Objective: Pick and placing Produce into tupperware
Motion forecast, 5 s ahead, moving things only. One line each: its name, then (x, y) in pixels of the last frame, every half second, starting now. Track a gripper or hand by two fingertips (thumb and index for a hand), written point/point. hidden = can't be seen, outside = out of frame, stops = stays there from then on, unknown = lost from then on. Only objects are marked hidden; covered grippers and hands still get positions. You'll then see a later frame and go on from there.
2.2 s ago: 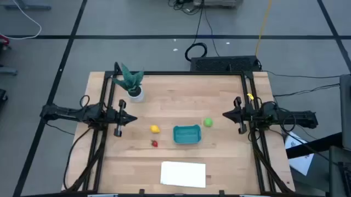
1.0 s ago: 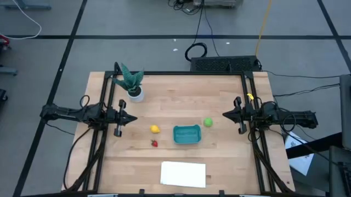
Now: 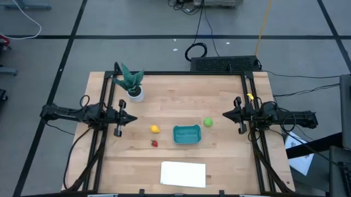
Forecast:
robot's left gripper: (137, 119)/(137, 119) (137, 119)/(137, 119) (137, 119)/(137, 119) (137, 119)/(137, 119) (137, 119)/(137, 119) (137, 119)/(137, 119) (134, 115)/(134, 115) (130, 110)/(130, 110) (135, 98)/(135, 98) (143, 91)/(143, 91) (152, 93)/(152, 93)

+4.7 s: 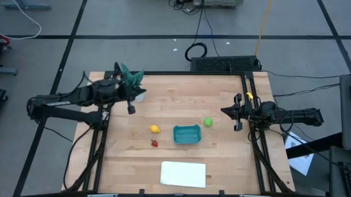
robot's left gripper: (147, 90)/(147, 90) (155, 96)/(155, 97) (159, 105)/(155, 115) (159, 114)/(155, 124) (159, 123)/(153, 133) (159, 123)/(153, 132) (159, 125)/(153, 134) (158, 126)/(152, 135) (158, 125)/(154, 131) (157, 123)/(152, 129) (160, 120)/(156, 126)

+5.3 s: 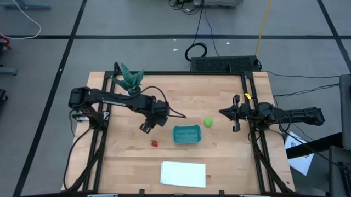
yellow lemon: hidden hidden (168, 105) (178, 90) (191, 79) (199, 77) stops
robot's left gripper: (160, 117)/(156, 123) (160, 110)/(155, 117) (156, 108)/(154, 112) (158, 107)/(156, 111) (159, 103)/(158, 106) (160, 103)/(159, 106) (163, 109)/(163, 112) (153, 106)/(153, 109) (149, 104)/(149, 107) (146, 105)/(147, 108) (146, 105)/(146, 108)

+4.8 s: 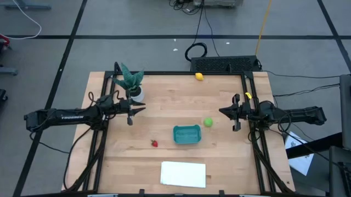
hand on the right: outside outside outside outside (213, 188)/(218, 182) (209, 187)/(213, 180) (207, 192)/(211, 184) (206, 193)/(209, 186) stops
robot's right gripper: (219, 109)/(219, 109) (218, 95)/(218, 95) (211, 77)/(211, 77) (204, 62)/(204, 62) (197, 60)/(197, 60) (196, 66)/(201, 63) (196, 70)/(203, 66) (195, 76)/(202, 71) (195, 78)/(202, 74) (194, 81)/(201, 77) (195, 80)/(199, 77)

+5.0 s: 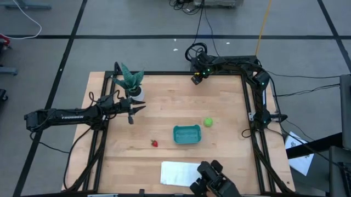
yellow lemon: (199, 76) (197, 72) (190, 67) (186, 72) (184, 78) (179, 91) (177, 101) (177, 108) (178, 116) (180, 121) (181, 127)
robot's right gripper: (195, 80)/(199, 77) (194, 76)/(198, 73) (188, 72)/(191, 68) (183, 75)/(185, 71) (182, 81)/(183, 76) (177, 95)/(177, 89) (176, 107)/(176, 101) (176, 113)/(175, 106) (176, 122)/(176, 115) (181, 128)/(182, 122) (182, 132)/(182, 126)

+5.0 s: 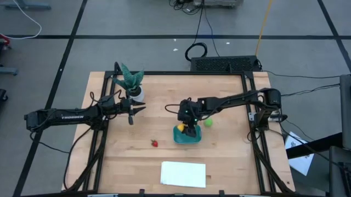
hand on the left: outside outside outside outside outside outside outside (162, 7)/(166, 9) (109, 39)/(115, 42) (56, 72)/(63, 75) (42, 91)/(50, 90)

